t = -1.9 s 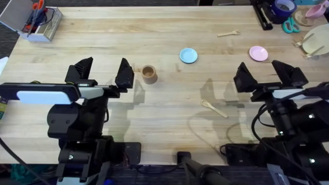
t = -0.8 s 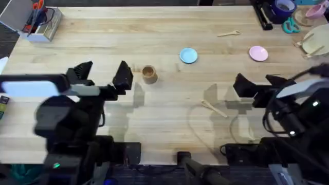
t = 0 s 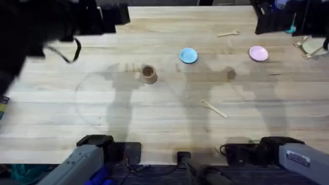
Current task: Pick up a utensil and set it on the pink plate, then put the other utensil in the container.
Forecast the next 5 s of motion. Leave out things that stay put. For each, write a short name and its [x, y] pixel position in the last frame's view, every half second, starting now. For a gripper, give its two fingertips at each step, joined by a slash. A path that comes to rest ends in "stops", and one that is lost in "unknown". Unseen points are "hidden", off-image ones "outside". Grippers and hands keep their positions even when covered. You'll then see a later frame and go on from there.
wooden fork: [229, 33] [229, 33] [229, 33] [229, 33] [229, 33] [229, 33] [230, 34] [231, 35] [232, 35] [234, 37] [236, 37]
robot's left gripper: [86, 15]/[119, 13] [93, 11]/[124, 8] stops
robot's right gripper: [260, 30]/[293, 32] [257, 28]/[290, 30] [258, 27]/[290, 30] [246, 17]/[274, 27] [233, 5]/[257, 16] [225, 19]/[245, 28] [220, 30]/[237, 39] [222, 31]/[238, 40] [229, 33]/[240, 41] [234, 35]/[237, 38] [236, 36]/[236, 36]

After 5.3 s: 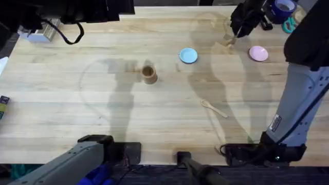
wooden fork: [236, 35] [249, 17] [266, 9] [286, 13] [291, 26] [289, 37] [275, 44] [262, 51] [261, 52] [260, 53] [259, 54]
robot's right gripper: [238, 34]/[238, 34] [248, 16]/[248, 16] [267, 3]/[267, 3] [295, 17]/[295, 17] [306, 20]/[306, 20] [283, 41]/[283, 41] [269, 45]/[269, 45] [262, 48]/[263, 48] [262, 49]/[262, 49] [262, 49]/[262, 50] [251, 46]/[273, 53]

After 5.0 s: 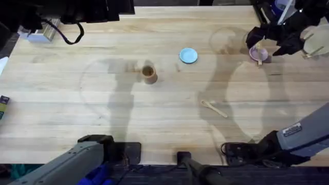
robot's left gripper: [95, 12]/[125, 9] [95, 12]/[125, 9] [95, 12]/[125, 9] [95, 12]/[125, 9] [95, 9]/[125, 7] [92, 7]/[124, 9] [92, 3]/[124, 13] [89, 6]/[120, 15] [88, 8]/[117, 16] [90, 12]/[119, 19] [90, 12]/[119, 19]
robot's right gripper: [251, 46]/[273, 53] [251, 47]/[273, 53] [243, 33]/[266, 34] [221, 46]/[241, 36] [222, 51]/[241, 38] [222, 76]/[237, 61] [213, 106]/[224, 87] [213, 114]/[223, 94] [209, 119]/[218, 98] [208, 120]/[217, 100] [209, 119]/[215, 103]

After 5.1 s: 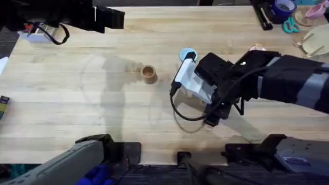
wooden spoon: [212, 109] [203, 86] [194, 63] [184, 38] [169, 12] [154, 14] [143, 20] [141, 27] [140, 33] [139, 40] [139, 47]
robot's left gripper: [90, 12]/[119, 19] [90, 13]/[119, 20] [91, 14]/[119, 21] [89, 16]/[115, 31] [102, 27]/[116, 46] [115, 37]/[122, 56] [119, 42]/[124, 62] [119, 44]/[124, 64] [124, 52]/[127, 69] [125, 54]/[128, 72] [125, 54]/[128, 72]
robot's right gripper: [209, 117]/[214, 104] [211, 111]/[211, 111] [208, 99]/[208, 99] [182, 36]/[182, 35] [170, 10]/[170, 10] [153, 13]/[153, 13] [141, 23]/[141, 23] [138, 35]/[138, 35] [138, 37]/[138, 37] [139, 41]/[139, 41] [140, 49]/[140, 49]

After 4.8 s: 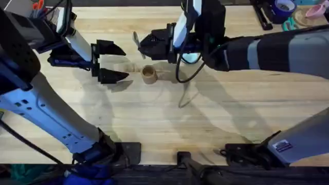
wooden spoon: [139, 44] [139, 52] [143, 61] [142, 66] [142, 68] stops
robot's left gripper: [125, 54]/[128, 72] [125, 54]/[128, 72] [125, 54]/[128, 72] [125, 54]/[128, 72] [125, 54]/[128, 72] [125, 54]/[128, 72] [125, 54]/[128, 72] [125, 53]/[127, 70] [112, 29]/[115, 43] [100, 4]/[113, 16] outside
robot's right gripper: [139, 47]/[139, 47] [140, 54]/[140, 54] [143, 63]/[143, 63] [143, 70]/[143, 69] [143, 69]/[143, 69] [141, 79]/[145, 58] [141, 79]/[145, 58] [143, 74]/[148, 52] [172, 50]/[187, 33] [198, 13]/outside [220, 16]/[243, 8]

